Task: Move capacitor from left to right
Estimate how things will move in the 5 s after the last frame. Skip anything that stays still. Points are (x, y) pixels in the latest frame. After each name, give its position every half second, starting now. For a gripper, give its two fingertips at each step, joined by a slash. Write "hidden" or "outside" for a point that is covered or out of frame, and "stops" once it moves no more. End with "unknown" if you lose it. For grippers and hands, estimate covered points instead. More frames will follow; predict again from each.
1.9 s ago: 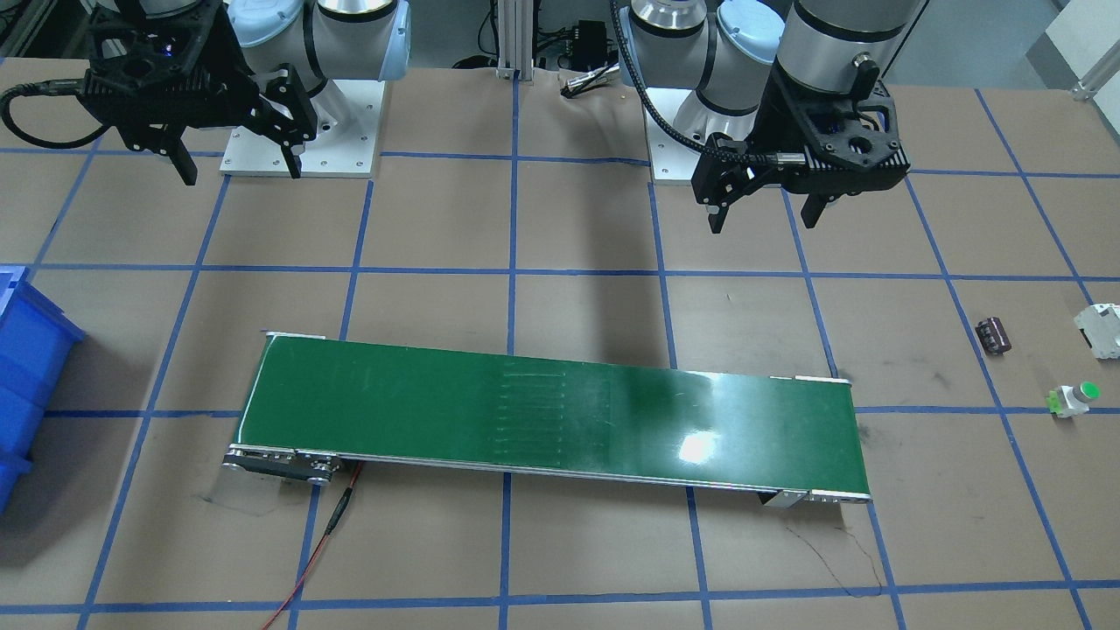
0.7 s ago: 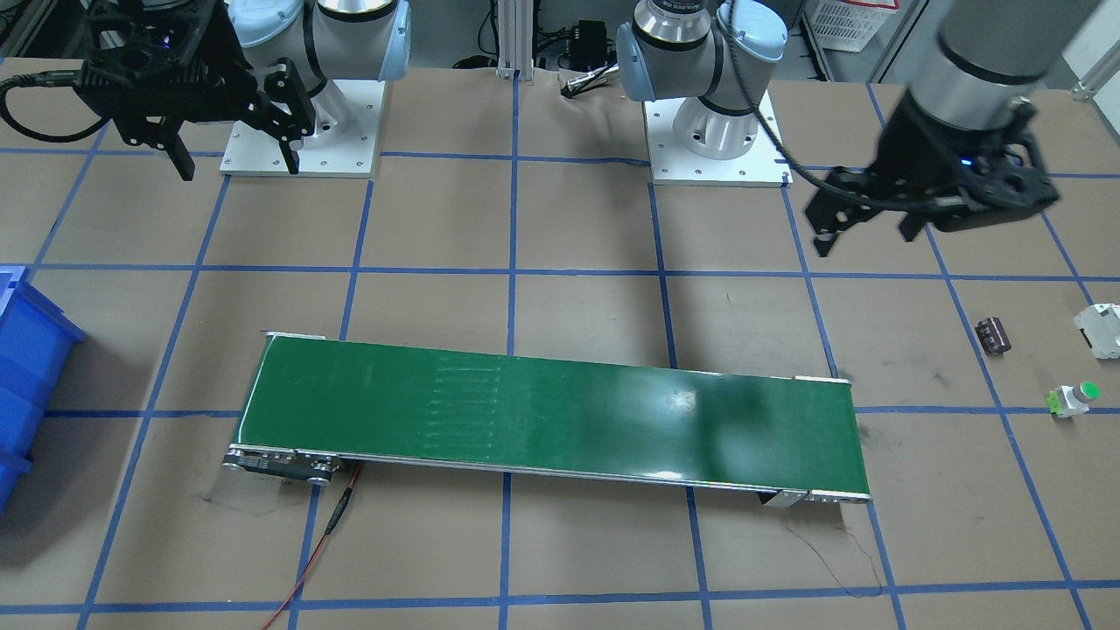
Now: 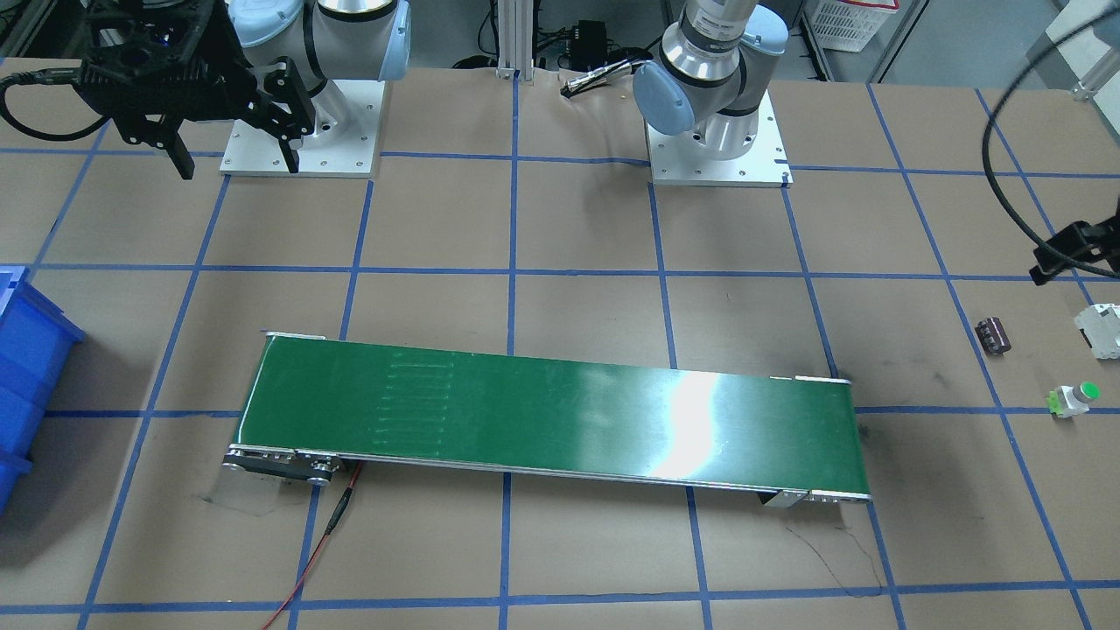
dark cylindrical capacitor: (992, 334) (992, 334) (992, 334) (992, 334) (992, 334) (992, 334) (994, 332) (999, 324) (977, 329) (901, 361) (825, 393)
robot's left gripper: (1106, 268)/(1035, 280) (1116, 310)/(1051, 311) (1060, 340)/(1001, 336) (1038, 345)/(983, 337) (1030, 346)/(977, 339) (1022, 344)/(974, 339) (1008, 344)/(976, 341) (1007, 340)/(988, 338) (1004, 338)/(984, 334) (944, 393)/(919, 388) (842, 413)/(817, 409)

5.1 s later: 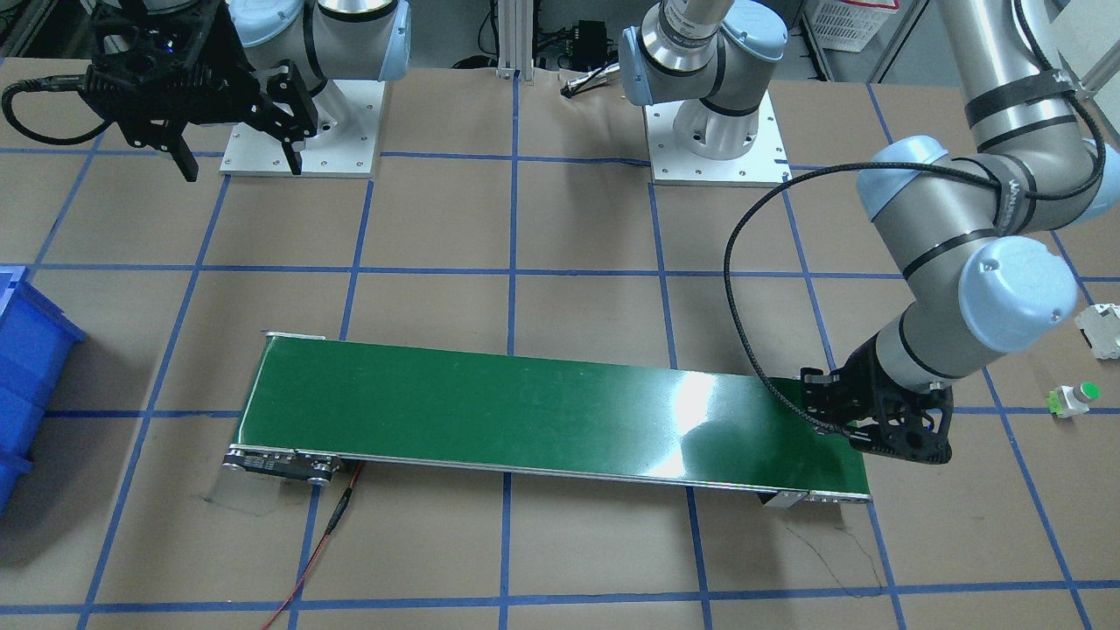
dark cylindrical capacitor: (815, 397) (803, 404) (790, 411) (779, 417) (776, 418) (772, 419) (751, 420) (718, 420) (686, 419) (653, 418) (621, 416)
robot's left gripper: (835, 417)/(811, 413) (826, 433)/(801, 428) (807, 433)/(782, 428) (800, 433)/(776, 429) (800, 432)/(776, 429) (797, 430)/(771, 428) (785, 422)/(742, 423) (766, 398)/(698, 403) (791, 322)/(714, 326) (805, 233)/(721, 234) (811, 221)/(723, 220)
robot's right gripper: (297, 174)/(201, 179) (297, 174)/(201, 180) (297, 173)/(201, 179) (297, 173)/(201, 179) (297, 173)/(201, 179) (298, 177)/(202, 183) (305, 214)/(213, 221) (324, 312)/(245, 320) (346, 367)/(278, 378) stops

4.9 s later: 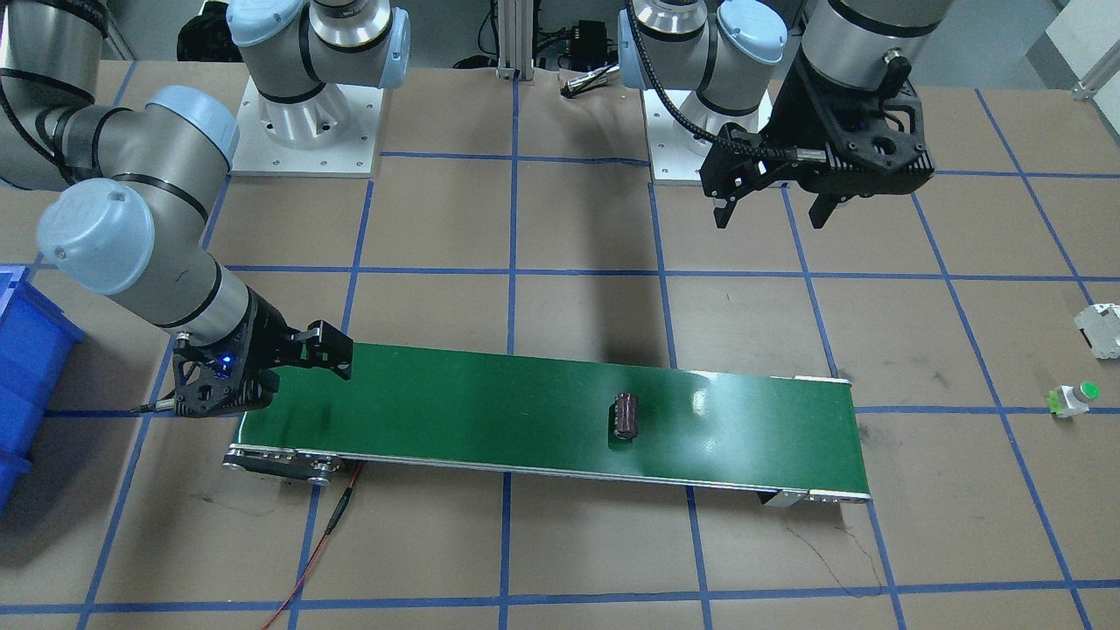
dark cylindrical capacitor: (625, 416) (592, 414) (559, 411) (526, 408) (494, 405) (462, 403) (429, 400) (393, 396) (356, 392) (320, 387) hidden
robot's left gripper: (810, 221)/(722, 221) (814, 210)/(724, 209) (804, 200)/(714, 195) (796, 196)/(706, 189) stops
robot's right gripper: (349, 374)/(282, 385) (349, 375)/(282, 386) (351, 376)/(286, 388) (351, 378)/(286, 389) (352, 378)/(287, 390) (357, 381)/(293, 392) (358, 383)/(294, 393) (365, 385)/(302, 388) (377, 383)/(314, 384) (339, 387)/(304, 387) (293, 394)/(267, 395)

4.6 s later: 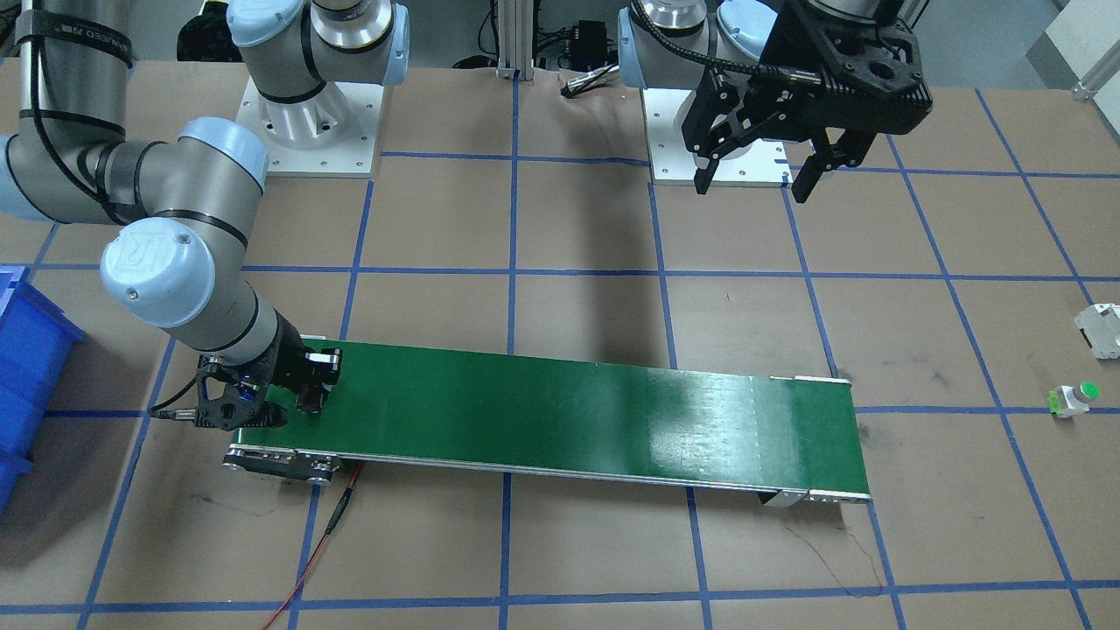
robot's right gripper: (335, 387)/(300, 387) (280, 396)/(253, 397) (69, 373)/(34, 377) outside outside outside outside (60, 259)/outside (208, 204)/(102, 218) (271, 196)/(168, 199) (271, 205)/(168, 207)

